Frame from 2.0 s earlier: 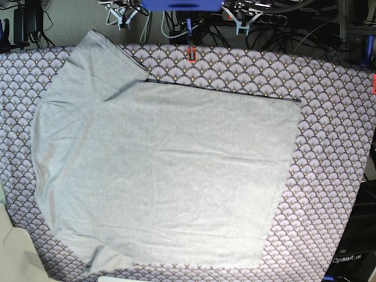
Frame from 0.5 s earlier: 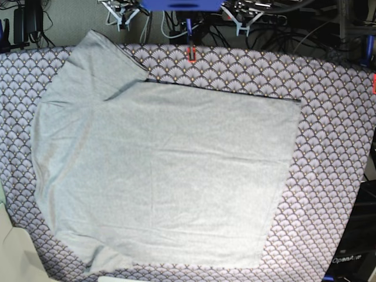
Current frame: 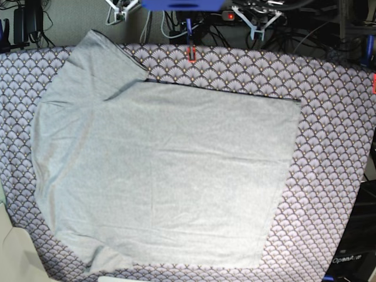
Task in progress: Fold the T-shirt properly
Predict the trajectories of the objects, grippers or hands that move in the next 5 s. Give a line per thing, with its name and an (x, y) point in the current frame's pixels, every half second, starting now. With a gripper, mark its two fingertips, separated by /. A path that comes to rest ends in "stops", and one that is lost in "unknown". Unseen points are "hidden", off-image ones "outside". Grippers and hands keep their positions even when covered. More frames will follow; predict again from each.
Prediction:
robot's left gripper: (249, 20)/(248, 20) (246, 14)/(246, 14) (247, 13)/(247, 13) (265, 10)/(265, 10) outside outside outside (302, 39)/(302, 39) (304, 86)/(304, 86) (326, 104)/(325, 104) (318, 96)/(301, 95)
robot's right gripper: (131, 4)/(130, 4) outside outside outside outside (86, 4)/(85, 4) (86, 21)/(85, 21) (86, 21)/(85, 22) (84, 48)/(83, 48) (83, 67)/(82, 67) (87, 67)/(78, 68)

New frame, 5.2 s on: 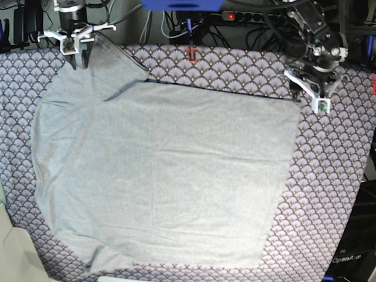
grey T-shirt: (159, 164) (159, 164) (159, 164) (160, 164) (160, 164) (160, 164) (160, 164) (160, 166) (162, 169) (160, 183) (159, 199)
robot's left gripper: (311, 98)/(294, 97) (301, 110)/(285, 110) (292, 110)/(291, 110) (300, 109)/(299, 109) (299, 105)/(298, 105) (299, 105)/(298, 105) (299, 104)/(298, 104) (299, 104)/(298, 104) (308, 115)/(307, 115) (303, 137)/(302, 137) (300, 156)/(299, 155)
robot's right gripper: (88, 66)/(78, 68) (87, 66)/(78, 67) (87, 66)/(78, 67) (90, 68)/(76, 70) (88, 71)/(71, 71) (76, 67)/(61, 65) (84, 65)/(69, 62) (91, 67)/(88, 66) (69, 84)/(68, 84) (64, 128)/(63, 128) (55, 169)/(54, 169)

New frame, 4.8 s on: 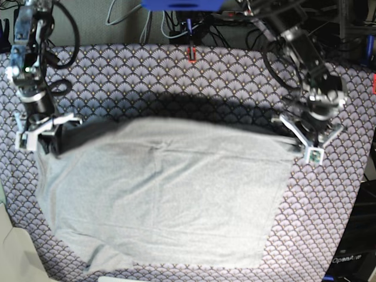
grey T-shirt: (160, 192) (158, 203) stops
robot's left gripper: (300, 146)/(298, 146) (294, 168)/(293, 168) (298, 193)/(297, 193) (279, 198)/(278, 198) (285, 205)/(284, 204) (295, 205)/(276, 201) (294, 172)/(275, 168) (298, 156)/(280, 152) (301, 160)/(283, 159) (301, 170)/(283, 169) (292, 168)/(274, 166)
robot's right gripper: (59, 154)/(58, 154) (50, 178)/(49, 178) (52, 184)/(51, 184) (60, 188)/(58, 188) (64, 190)/(63, 190) (74, 190)/(59, 190) (78, 163)/(62, 165) (44, 143)/(30, 141) (45, 137)/(31, 135) (60, 139)/(45, 138) (60, 136)/(45, 136)

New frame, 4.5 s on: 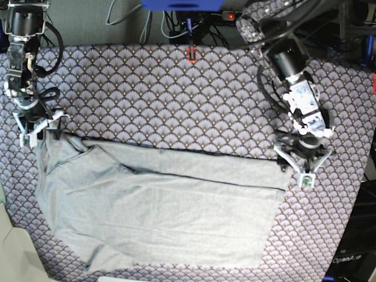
grey T-shirt: (156, 204) (156, 204) (156, 204) (156, 204) (156, 204) (156, 204) (157, 204) (160, 198) (168, 184) (170, 166) (169, 144)
robot's left gripper: (301, 170)/(283, 169) (292, 168)/(274, 166) (295, 167)/(277, 168) (293, 170)/(276, 171) (284, 171)/(282, 171) (286, 171)/(284, 171) (291, 171)/(289, 171) (301, 169)/(299, 169) (306, 139)/(304, 139) (311, 116)/(309, 116) (315, 94)/(313, 94)
robot's right gripper: (60, 139)/(45, 138) (60, 136)/(45, 136) (60, 136)/(45, 136) (60, 136)/(45, 136) (60, 136)/(45, 136) (61, 133)/(44, 133) (53, 134)/(52, 134) (51, 129)/(50, 129) (58, 111)/(56, 112) (53, 85)/(52, 86) (46, 68)/(45, 69)

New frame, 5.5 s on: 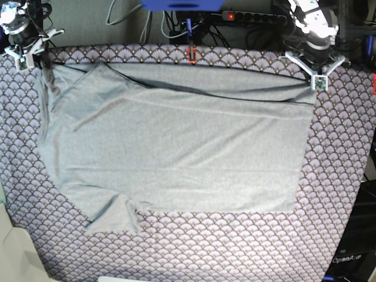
robot's left gripper: (313, 82)/(311, 82) (312, 82)/(310, 82) (320, 82)/(308, 82) (328, 93)/(315, 93) (324, 88)/(296, 85) (327, 86)/(307, 85) stops
robot's right gripper: (50, 66)/(48, 66) (26, 75)/(20, 76) (12, 82)/(5, 82) (22, 87)/(14, 86) (46, 67)/(38, 67) (68, 74)/(60, 76) (87, 68)/(79, 70) (91, 70)/(83, 72) (92, 68)/(87, 69) (107, 89)/(103, 90) (88, 110)/(85, 112)

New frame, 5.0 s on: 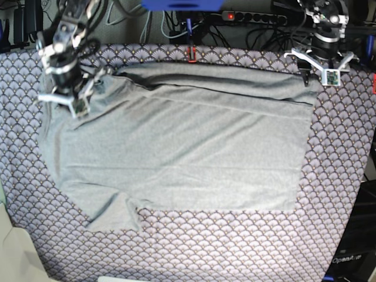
robot's left gripper: (326, 86)/(307, 85) (326, 90)/(307, 89) (327, 88)/(308, 87) (331, 88)/(312, 88) (331, 88)/(312, 87) (331, 88)/(312, 87) (334, 87)/(315, 87) (334, 86)/(315, 86) (334, 86)/(315, 86) (334, 90)/(315, 90) (334, 90)/(315, 90)
robot's right gripper: (88, 110)/(85, 112) (118, 76)/(109, 81) (122, 70)/(113, 76) (121, 75)/(112, 80) (123, 73)/(114, 77) (119, 77)/(117, 78) (113, 99)/(110, 101) (122, 135)/(120, 137) (120, 96)/(118, 98) (126, 76)/(116, 84) (133, 72)/(121, 82)

